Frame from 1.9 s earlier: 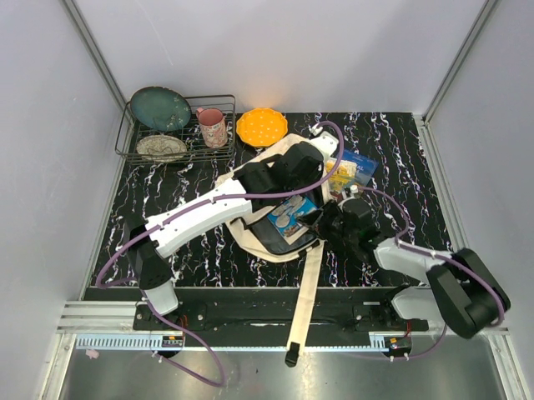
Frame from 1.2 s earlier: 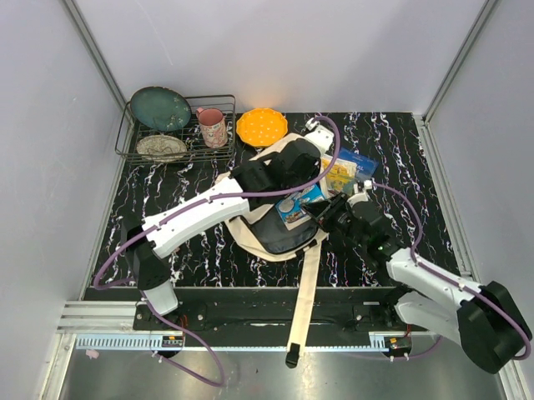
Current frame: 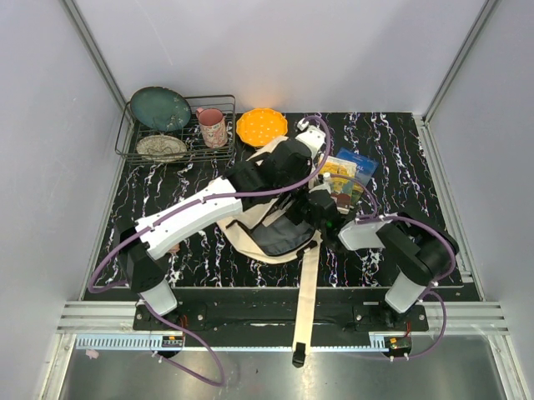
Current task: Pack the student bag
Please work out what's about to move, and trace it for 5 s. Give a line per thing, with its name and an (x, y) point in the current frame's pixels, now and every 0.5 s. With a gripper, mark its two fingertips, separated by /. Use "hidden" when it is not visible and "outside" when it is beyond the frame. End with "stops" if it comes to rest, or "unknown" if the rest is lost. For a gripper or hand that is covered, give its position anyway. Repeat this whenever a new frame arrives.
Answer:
cream backpack: (270, 203) (269, 206) (265, 205) (267, 205) (269, 208) (269, 208) (269, 208) (269, 208) (267, 210) (262, 213) (260, 212)
bright blue comic book: (282, 202) (280, 205) (272, 208) (273, 208) hidden hidden hidden hidden hidden hidden hidden
yellow paperback book: (336, 183) (336, 183) (336, 183) (336, 183) (336, 183) (336, 183) (336, 183) (338, 184) (344, 181) (353, 173) (335, 172)
robot's left gripper: (294, 171)/(294, 171) (283, 168)/(283, 168) (284, 169)/(284, 170) (279, 174)/(282, 176) (278, 158)/(306, 173) (325, 154)/(346, 170) (314, 162)/(334, 171) (317, 171)/(336, 175) (320, 174)/(335, 178) (319, 166)/(338, 172) (306, 157)/(324, 163)
robot's right gripper: (269, 197)/(278, 206) (275, 200)/(292, 211) (282, 212)/(283, 213) (298, 195)/(311, 202) (363, 197)/(374, 213) (348, 193)/(357, 209) (342, 192)/(348, 207) (341, 194)/(344, 205) (341, 199)/(342, 200) (359, 187)/(361, 189) (355, 187)/(357, 189)

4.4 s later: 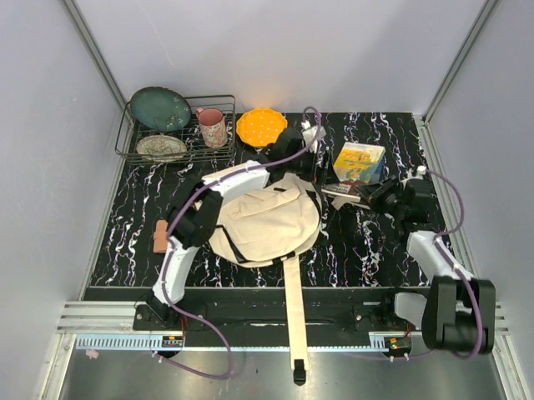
yellow paperback book: (355, 173) (338, 172) (322, 170) (311, 168) (307, 167) (306, 167) (306, 167) (308, 168) (312, 169) (303, 175) (300, 174)
robot's left gripper: (320, 175)/(338, 181) (308, 156)/(326, 162) (297, 160)/(314, 165) (289, 168)/(304, 172) (299, 163)/(306, 167) (300, 161)/(305, 169) (298, 160)/(302, 167) (287, 159)/(296, 164) (294, 157)/(302, 162) (300, 162)/(302, 164) (298, 163)/(299, 164)
robot's right gripper: (356, 189)/(358, 191) (357, 188)/(359, 190) (332, 192)/(333, 194) (323, 190)/(323, 190) (322, 189)/(321, 190) (322, 190)/(321, 190) (322, 187)/(321, 188) (323, 194)/(322, 194) (322, 190)/(321, 191) (320, 195)/(321, 196) (320, 192)/(325, 197)

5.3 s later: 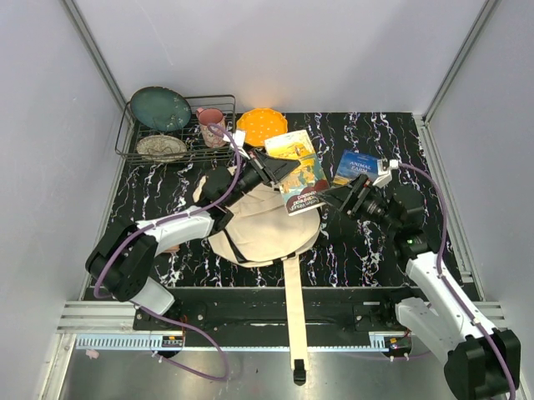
yellow paperback book: (297, 173) (295, 169) (291, 167) (291, 169) (293, 172) (295, 176) (292, 180) (290, 177) (288, 173) (290, 163) (291, 159)
robot's left gripper: (297, 160)/(298, 160) (294, 157)/(295, 157) (291, 155)/(292, 155) (292, 157)/(293, 157) (293, 160)/(294, 159) (291, 169)/(298, 166) (280, 175)/(292, 172) (270, 176)/(285, 172) (267, 178)/(280, 174) (270, 172)/(278, 170) (278, 166)/(284, 165)
robot's right gripper: (317, 194)/(326, 200) (311, 192)/(320, 200) (311, 186)/(320, 192) (306, 182)/(314, 185) (308, 185)/(312, 188) (311, 192)/(313, 193) (310, 194)/(311, 196) (306, 191)/(307, 193) (304, 188)/(305, 190) (304, 178)/(304, 179) (306, 174)/(305, 176)

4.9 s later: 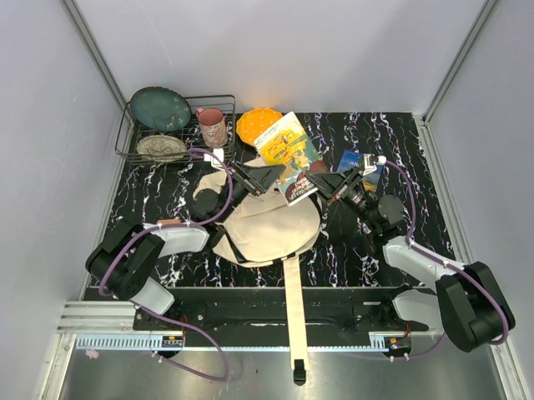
yellow paperback book: (291, 158) (289, 162) (289, 166) (295, 170) (327, 181) (372, 188) (383, 188) (373, 194) (356, 206) (345, 216) (320, 223)
robot's left gripper: (277, 167)/(284, 165) (281, 166)/(281, 166) (280, 167)/(282, 167) (283, 169)/(285, 169) (268, 180)/(287, 188) (294, 226)/(313, 246) (294, 232)/(310, 245) (293, 233)/(293, 234) (286, 214)/(287, 215) (288, 209)/(288, 209) (282, 179)/(282, 179)
robot's right gripper: (306, 174)/(305, 176) (306, 180)/(306, 182) (303, 184)/(304, 191) (304, 190)/(304, 192) (340, 192)/(343, 195) (372, 206)/(377, 210) (377, 206)/(382, 210) (373, 208)/(378, 211) (356, 223)/(360, 226) (349, 231)/(354, 234) (332, 240)/(335, 242)

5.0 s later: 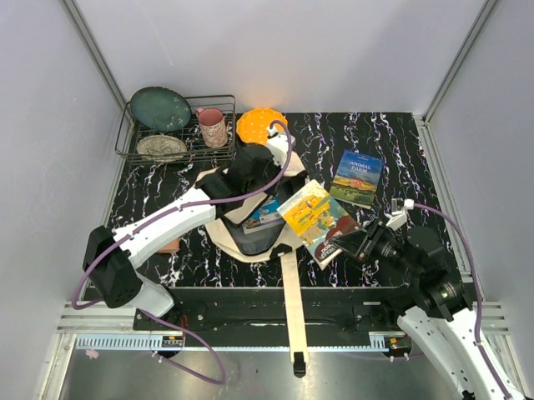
cream backpack: (256, 207) (264, 207) (267, 208) (269, 208) (269, 208) (272, 210) (275, 212) stops
yellow paperback book: (319, 223) (296, 221) (294, 208) (294, 209) (275, 208) hidden hidden hidden hidden hidden hidden
robot's left gripper: (282, 177)/(282, 177) (284, 168)/(284, 168) (288, 172)/(288, 172) (290, 173)/(290, 173) (292, 174)/(292, 174) (291, 173)/(291, 173) (288, 168)/(288, 168) (274, 136)/(303, 151) (335, 143)/(355, 156) (335, 162)/(353, 168) (334, 172)/(352, 171)
robot's right gripper: (331, 239)/(333, 241) (308, 233)/(310, 236) (303, 215)/(304, 219) (301, 220)/(304, 223) (278, 206)/(281, 209) (273, 193)/(286, 208) (288, 211)/(303, 225) (356, 198)/(376, 215) (386, 186)/(400, 207) (373, 189)/(382, 206) (370, 186)/(377, 200)

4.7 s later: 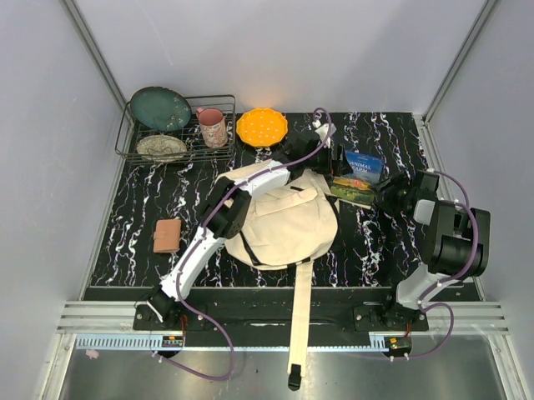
Animal Farm book: (356, 179) (356, 178) (358, 177) (357, 177) (359, 179) (360, 177) (361, 178) (359, 175) (352, 166) (344, 159) (330, 162)
robot's left gripper: (332, 168)/(351, 171) (336, 172)/(352, 171) (336, 173)/(348, 172) (334, 171)/(342, 170) (336, 174)/(344, 173) (337, 173)/(342, 173) (337, 176)/(340, 176) (338, 183)/(348, 183) (324, 141)/(339, 147) (312, 151)/(326, 154) (316, 140)/(322, 143)
robot's right gripper: (371, 187)/(378, 202) (370, 189)/(374, 198) (368, 191)/(371, 198) (364, 197)/(364, 197) (361, 189)/(370, 200) (363, 186)/(370, 197) (359, 182)/(362, 188) (361, 190)/(361, 190) (365, 170)/(365, 170) (343, 176)/(343, 176) (335, 184)/(335, 184)

